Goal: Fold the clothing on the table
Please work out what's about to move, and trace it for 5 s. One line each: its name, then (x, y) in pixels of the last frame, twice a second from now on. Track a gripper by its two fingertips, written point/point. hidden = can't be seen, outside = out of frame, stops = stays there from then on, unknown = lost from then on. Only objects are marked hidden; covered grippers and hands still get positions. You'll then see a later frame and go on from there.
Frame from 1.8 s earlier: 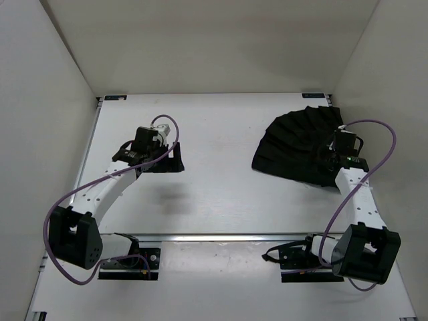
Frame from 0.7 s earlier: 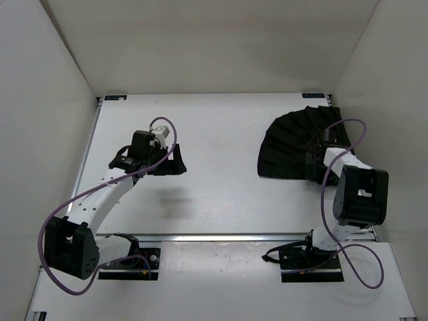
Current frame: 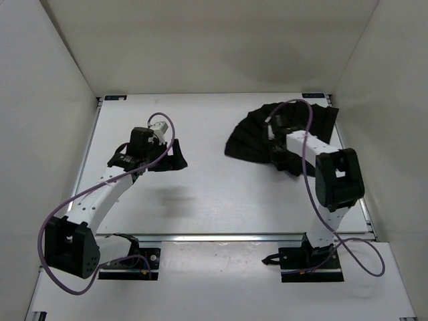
black pleated skirt: (284, 135) (199, 117) (198, 130) (198, 144) (230, 142) (265, 137) (227, 151) (209, 157) (205, 159) stops
robot's left gripper: (166, 165)/(186, 164) (141, 126)/(166, 124) (150, 136)/(173, 135) (153, 135)/(176, 135) (151, 134)/(174, 132) (153, 132)/(176, 131) (153, 134)/(175, 133) (153, 139)/(176, 138) (165, 185)/(184, 180) (173, 194)/(189, 185) (178, 185)/(187, 178)
robot's right gripper: (276, 163)/(277, 163) (223, 111)/(224, 111) (267, 179)/(268, 179) (214, 139)/(215, 139) (275, 171)/(275, 172) (258, 116)/(259, 116) (223, 166)/(224, 166) (218, 153)/(231, 152) (244, 164)/(259, 167) (237, 168)/(248, 170) (242, 166)/(252, 167)

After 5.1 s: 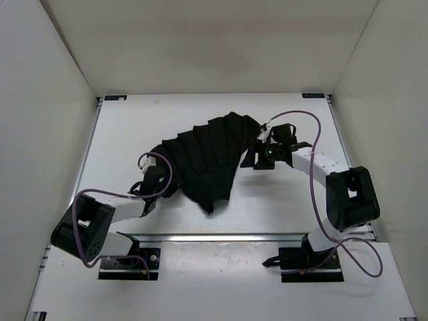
black pleated skirt: (205, 159) (198, 153) (200, 142) (205, 106) (190, 153) (187, 157) (188, 151) (191, 144) (193, 152) stops
robot's left gripper: (180, 184)/(183, 182) (159, 146)/(159, 146) (178, 117)/(178, 117) (145, 87)/(145, 87) (149, 150)/(149, 150) (144, 162)/(144, 162) (148, 166)/(148, 166) (153, 168)/(153, 168) (153, 175)/(153, 175) stops
robot's right gripper: (242, 166)/(252, 167) (236, 161)/(247, 162) (238, 154)/(248, 155) (264, 139)/(278, 142) (240, 159)/(254, 160) (219, 172)/(232, 171) (224, 156)/(224, 156) (235, 124)/(235, 124) (225, 164)/(240, 162) (223, 174)/(234, 174) (224, 157)/(224, 157)

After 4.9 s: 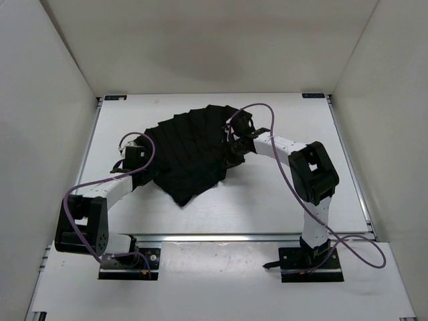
black pleated skirt: (191, 151) (189, 151) (187, 151) (185, 150) (184, 150) (185, 151) (195, 152) (212, 155) (218, 159) (218, 159) (218, 150)
robot's left gripper: (153, 176)/(153, 176) (153, 175)/(153, 175) (150, 178)/(154, 176) (154, 183)/(167, 174) (166, 198)/(179, 189) (173, 200)/(184, 192) (173, 198)/(173, 198) (174, 190)/(183, 188) (172, 203)/(186, 199) (181, 199)/(181, 199) (179, 188)/(179, 188)
robot's right gripper: (222, 168)/(222, 168) (228, 142)/(240, 140) (240, 169)/(253, 169) (239, 160)/(249, 160) (238, 166)/(243, 165) (239, 167)/(239, 167) (249, 174)/(249, 174) (265, 184)/(265, 184) (265, 191)/(265, 191) (264, 192)/(264, 192) (261, 190)/(261, 190)

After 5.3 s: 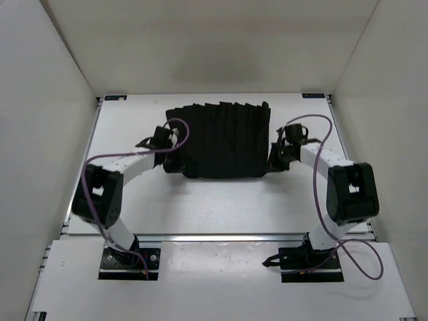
black pleated skirt: (219, 139) (223, 110) (216, 184) (197, 206) (198, 203) (198, 201) (199, 199) (200, 197) (197, 191) (202, 182) (205, 184)
robot's left gripper: (186, 170)/(186, 170) (187, 89)/(187, 89) (167, 168)/(167, 168) (187, 160)/(187, 160) (168, 153)/(189, 152) (151, 157)/(172, 152) (177, 170)/(177, 170) (179, 169)/(179, 169) (179, 164)/(179, 164) (175, 164)/(175, 164) (180, 180)/(180, 180)
robot's right gripper: (265, 170)/(265, 170) (280, 89)/(280, 89) (284, 164)/(284, 164) (266, 159)/(266, 159) (247, 166)/(258, 168) (233, 178)/(238, 177) (230, 199)/(230, 199) (226, 221)/(226, 221) (222, 211)/(222, 211) (238, 184)/(238, 184) (252, 145)/(253, 145)

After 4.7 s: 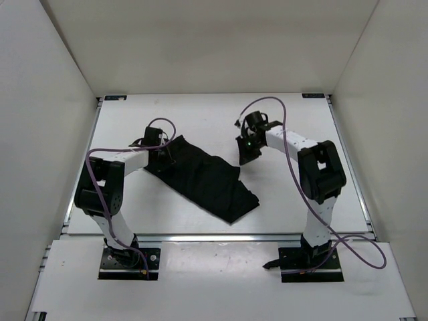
black pleated skirt: (204, 179) (205, 186) (207, 184) (209, 181) (212, 176) (216, 169) (219, 163) (219, 163) (224, 154) (228, 145) (219, 148)
robot's left gripper: (175, 167)/(175, 167) (179, 181)/(179, 181) (178, 186)/(178, 186) (174, 180)/(174, 180) (174, 178)/(175, 177) (180, 161)/(189, 158) (165, 156)/(183, 152) (164, 171)/(180, 168) (180, 165)/(182, 165) (198, 158)/(201, 158) (198, 158)/(200, 157)
robot's right gripper: (241, 163)/(241, 163) (248, 157)/(248, 157) (249, 202)/(249, 202) (249, 192)/(249, 192) (262, 165)/(262, 165) (266, 142)/(279, 145) (262, 173)/(281, 179) (261, 169)/(276, 173) (271, 159)/(271, 159) (250, 125)/(250, 125) (207, 144)/(207, 144)

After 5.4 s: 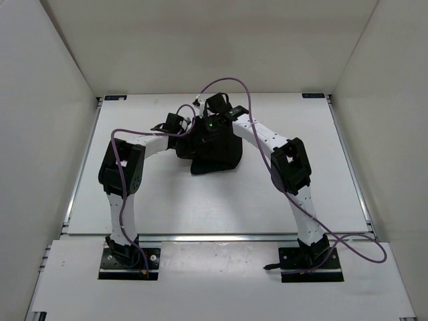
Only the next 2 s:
robot's left gripper: (197, 158)/(199, 158) (192, 159)/(197, 158) (168, 143)/(182, 136) (201, 136)/(206, 135) (178, 161)/(197, 158)
robot's right gripper: (194, 145)/(194, 145) (190, 163)/(202, 161) (217, 138)/(230, 138) (236, 152)/(247, 154) (255, 140)/(272, 141)

